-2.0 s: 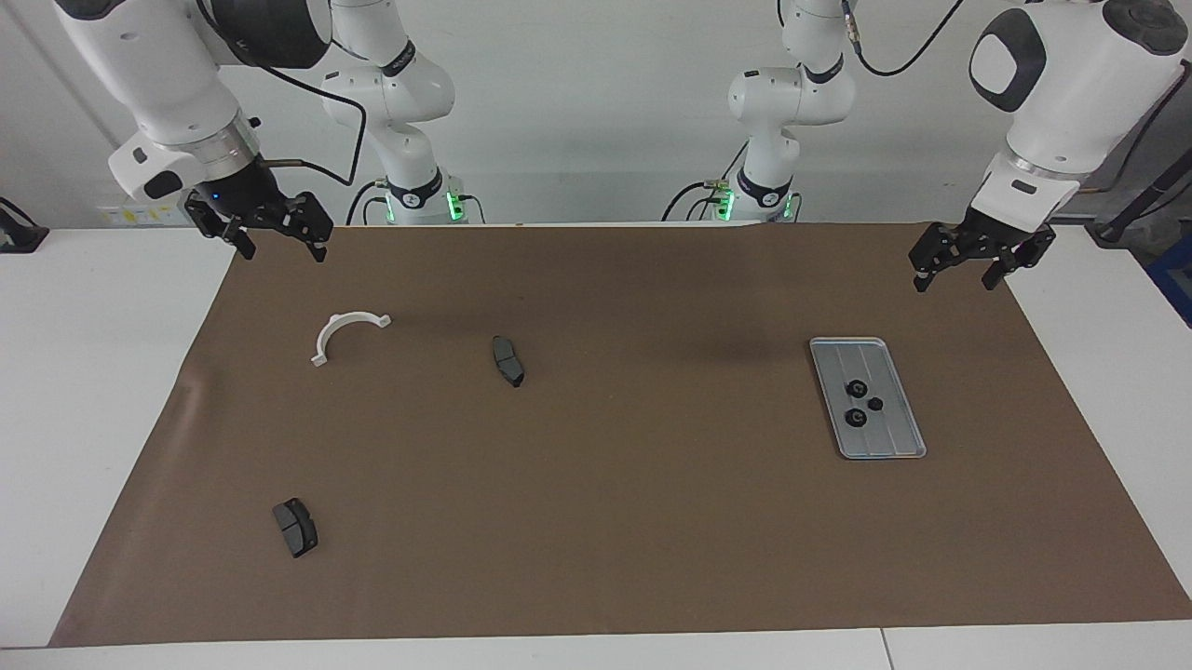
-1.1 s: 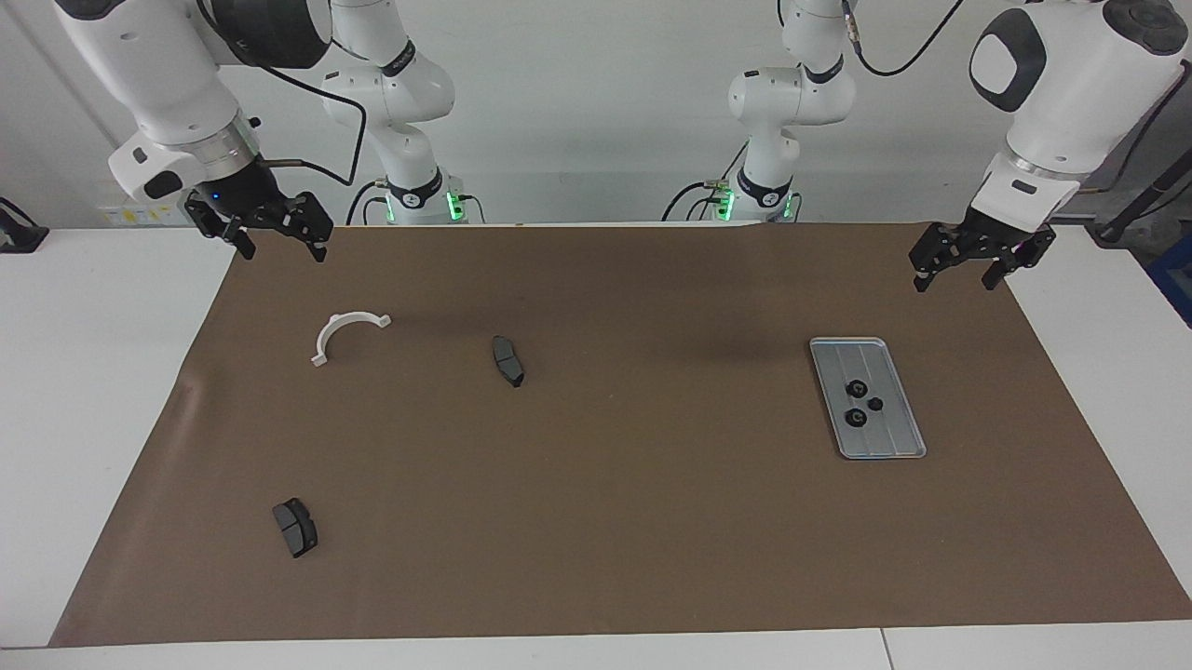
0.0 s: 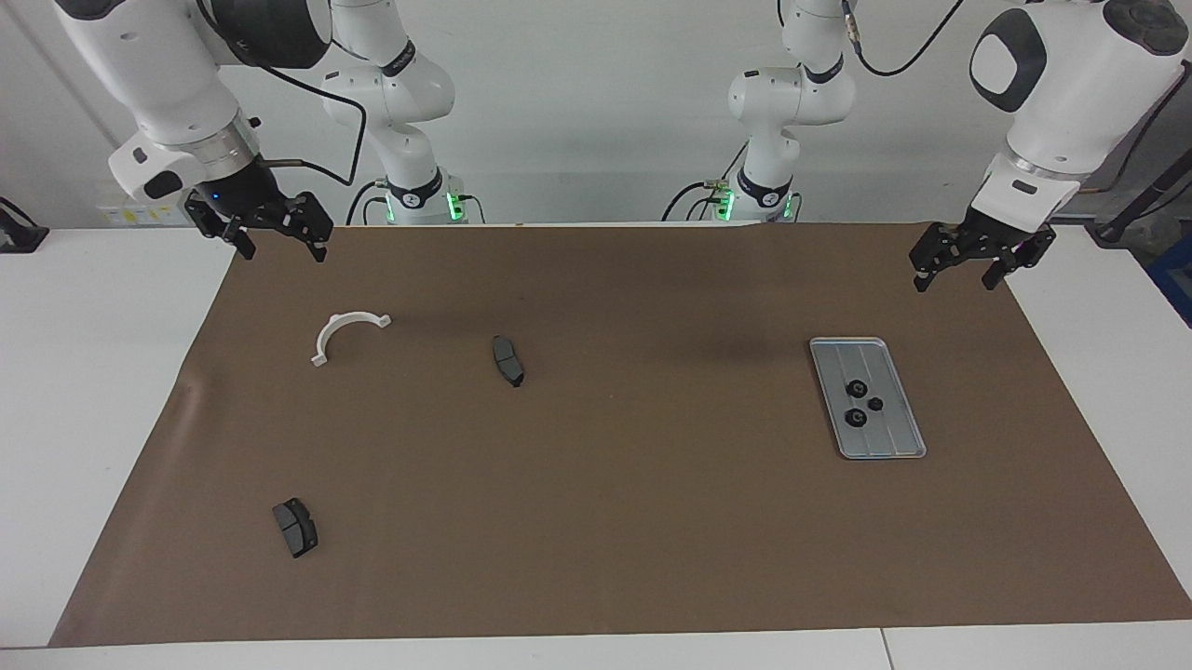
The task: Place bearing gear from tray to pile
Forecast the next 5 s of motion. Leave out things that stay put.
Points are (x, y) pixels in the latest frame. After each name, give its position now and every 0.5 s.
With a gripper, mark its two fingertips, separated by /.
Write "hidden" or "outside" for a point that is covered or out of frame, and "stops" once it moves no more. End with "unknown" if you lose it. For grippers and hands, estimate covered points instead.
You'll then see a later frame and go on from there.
black bearing gear: (855, 417) (855, 417) (855, 417) (855, 417) (855, 417) (855, 417) (855, 417) (855, 417) (855, 417) (855, 421) (730, 406)
robot's left gripper: (924, 286)/(988, 283) (924, 282)/(989, 279) (900, 344)/(962, 342) (874, 423)/(932, 420) (853, 428)/(905, 425) (851, 420)/(890, 416) (850, 421)/(880, 417) (843, 421)/(871, 417) (846, 420)/(864, 418) (855, 422)/(874, 420) (730, 415)/(748, 410)

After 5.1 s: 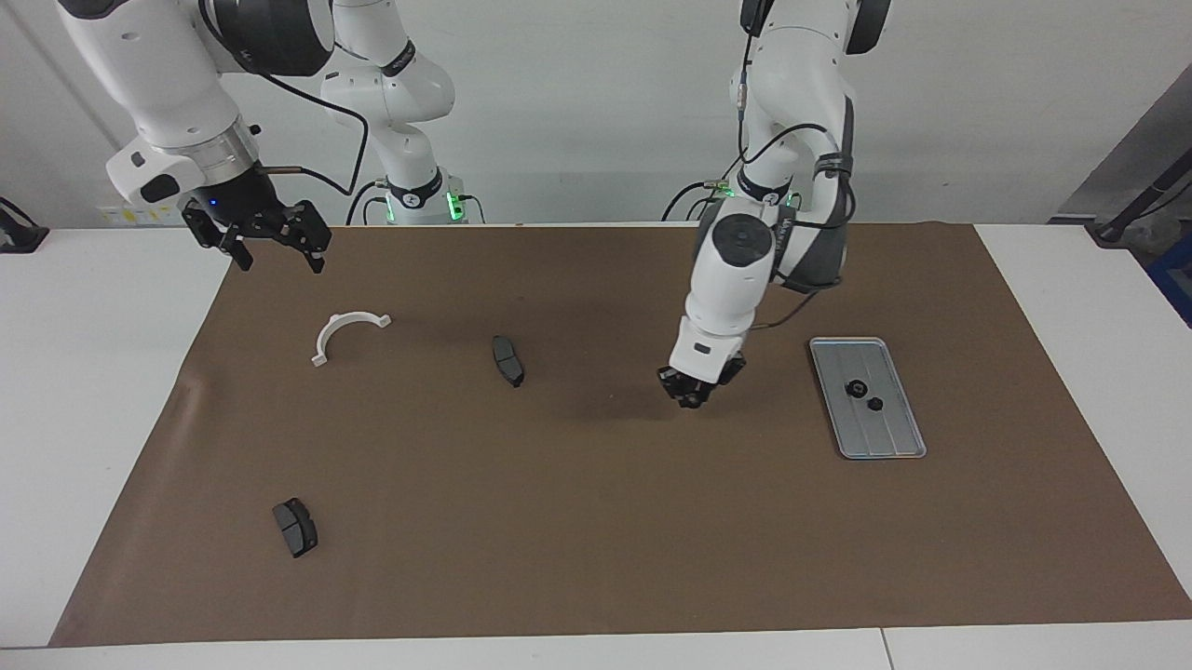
black bearing gear: (689, 400) (607, 383) (611, 383) (611, 383) (611, 383) (611, 383) (611, 383) (611, 383) (612, 383) (611, 383) (569, 378)
robot's left gripper: (687, 405)/(705, 400) (595, 380)/(618, 375) (662, 410)/(710, 395) (827, 425)/(870, 405) (856, 412)/(898, 396) (857, 407)/(889, 394) (860, 407)/(884, 397) (863, 406)/(879, 400) (865, 406)/(876, 401) (865, 406)/(876, 401) (874, 411)/(886, 407)
robot's right gripper: (250, 265)/(316, 267) (267, 298)/(331, 300) (315, 344)/(379, 344) (457, 359)/(516, 360) (558, 371)/(611, 374) (585, 380)/(635, 385) (582, 378)/(630, 383) (596, 384)/(629, 387) (601, 386)/(626, 388) (604, 387)/(622, 389) (572, 378)/(591, 380)

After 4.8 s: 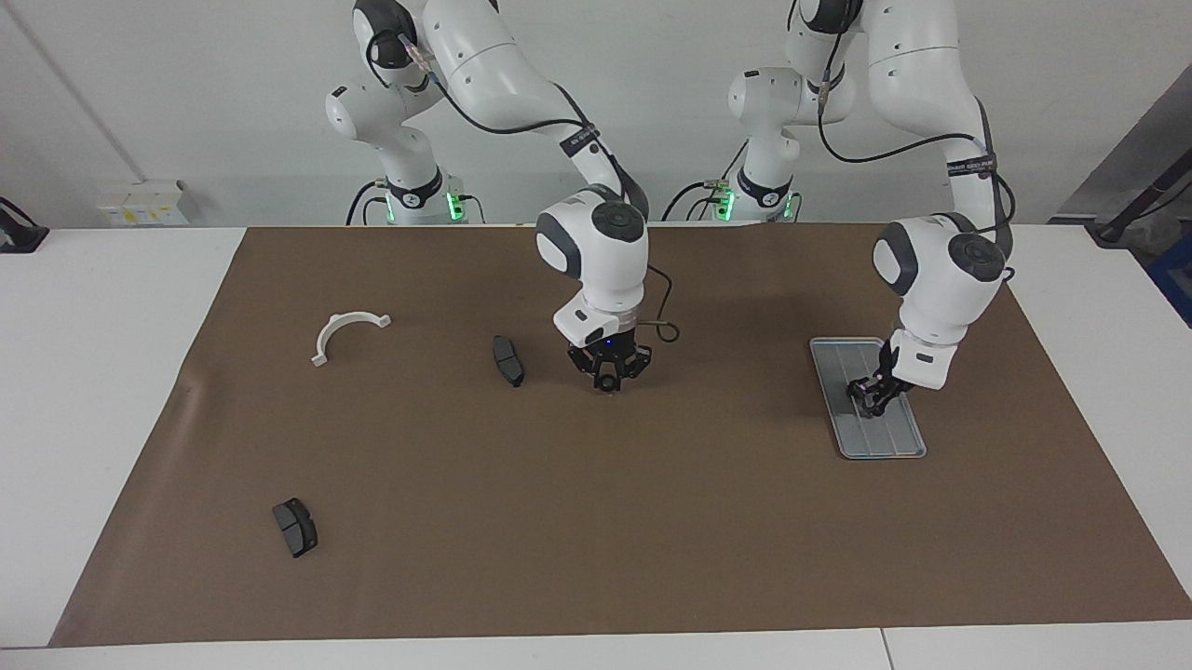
black bearing gear: (607, 383) (489, 367) (407, 404) (356, 427) stops
small black bearing gear: (872, 409) (849, 409) (714, 382) (629, 374) (617, 388) stops
robot's left gripper: (870, 410)/(881, 406) (847, 410)/(859, 406) (700, 389)/(712, 385) (611, 374)/(624, 371) (597, 388)/(624, 384) (692, 414)/(739, 400) (827, 404)/(876, 395) (846, 405)/(892, 395) (842, 401)/(885, 390) (842, 398)/(874, 389) (843, 392)/(865, 386)
robot's right gripper: (595, 385)/(613, 387) (481, 369)/(502, 372) (367, 406)/(388, 408) (352, 430)/(372, 431) (339, 432)/(359, 433) (334, 439)/(373, 440) (385, 426)/(442, 424) (512, 398)/(567, 395) (580, 403)/(631, 403) (598, 386)/(647, 386) (590, 396)/(632, 396)

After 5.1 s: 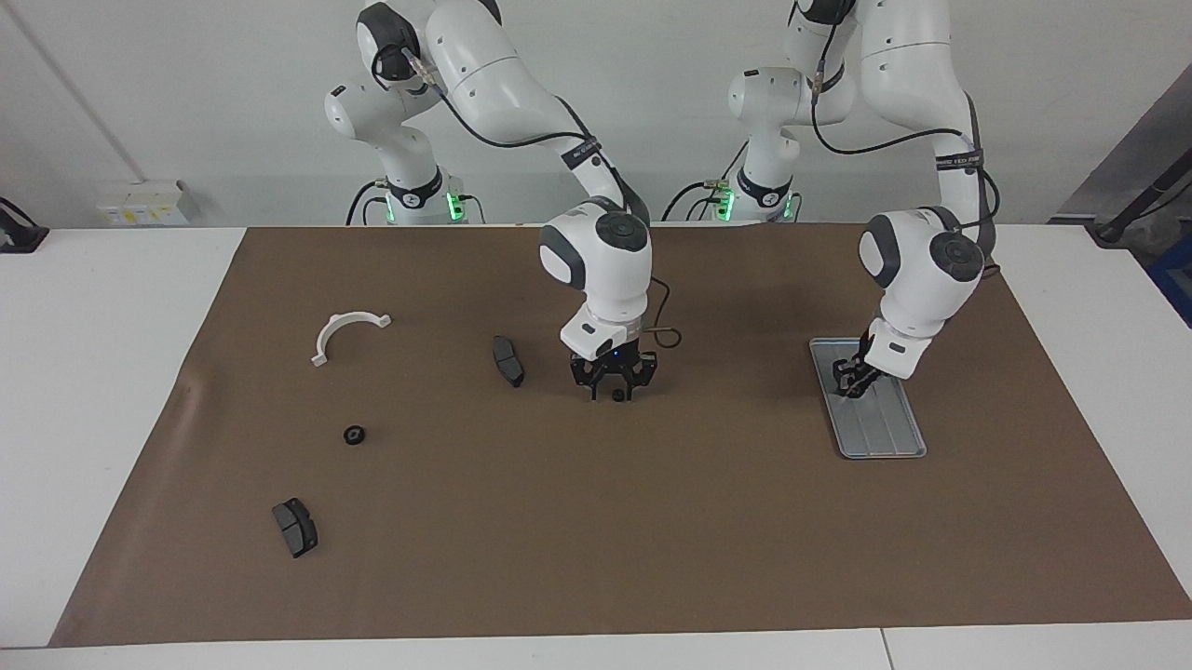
small black bearing gear: (618, 395) (618, 395) (618, 395) (615, 395) (612, 395) (576, 391) (435, 425) (399, 461) (403, 474) stops
black bearing gear: (855, 389) (853, 391) (869, 396) (870, 398) (865, 400) (817, 400) (689, 385) (624, 380) (612, 388) stops
robot's left gripper: (845, 391)/(863, 387) (846, 391)/(863, 387) (864, 397)/(882, 393) (864, 400)/(882, 396) (858, 401)/(877, 397) (807, 403)/(826, 397) (679, 389)/(698, 385) (609, 383)/(627, 380) (594, 392)/(642, 387) (776, 389)/(831, 377) (901, 336)/(961, 331)
robot's right gripper: (595, 397)/(628, 398) (599, 395)/(629, 395) (601, 395)/(626, 396) (604, 396)/(623, 396) (607, 396)/(619, 396) (563, 392)/(577, 393) (423, 427)/(437, 429) (385, 463)/(399, 465) (397, 474)/(411, 476) (388, 464)/(434, 466) (485, 415)/(541, 413)

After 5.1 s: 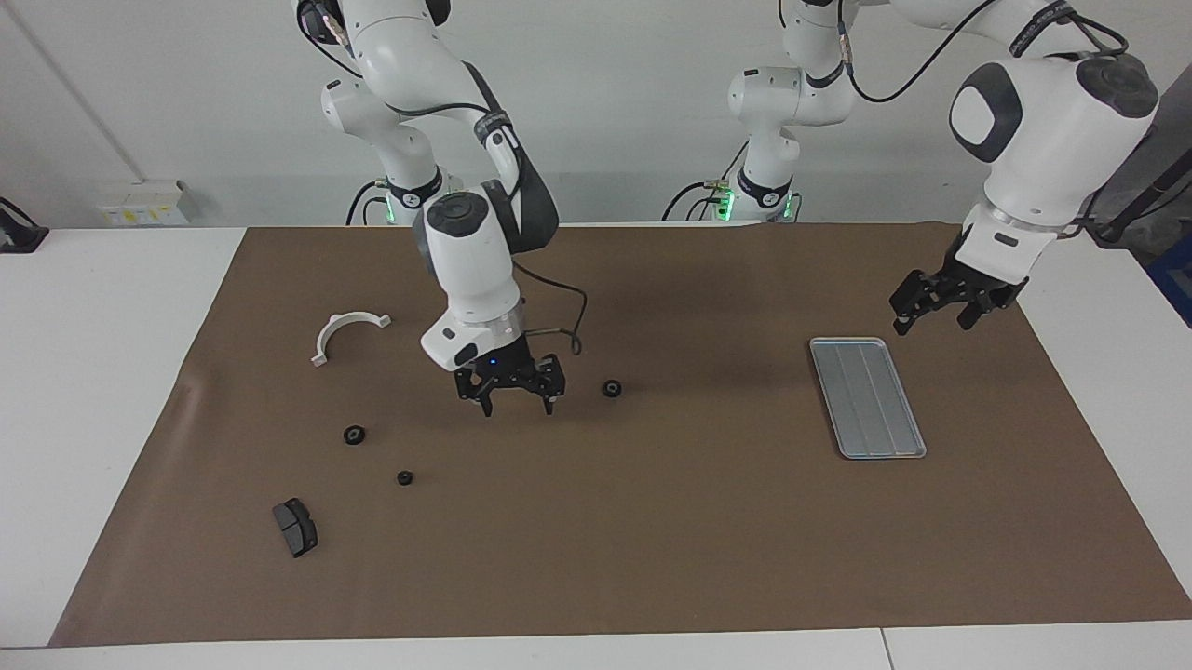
black bearing gear: (611, 389) (611, 389) (611, 389) (611, 389) (611, 389) (611, 389) (609, 389) (582, 385) (473, 378) (394, 396) (393, 400)
robot's left gripper: (904, 327)/(964, 321) (911, 280)/(970, 273) (917, 303)/(978, 296) (914, 305)/(973, 298) (914, 306)/(973, 298) (911, 306)/(971, 299) (912, 306)/(973, 299) (919, 301)/(979, 294) stops
robot's right gripper: (495, 411)/(551, 409) (601, 385)/(652, 385) (594, 386)/(642, 387) (590, 386)/(635, 388) (595, 388)/(627, 389) (596, 389)/(625, 390) (601, 390)/(620, 391) (577, 384)/(597, 387) (454, 374)/(476, 377) (384, 398)/(405, 399) (385, 398)/(405, 399)

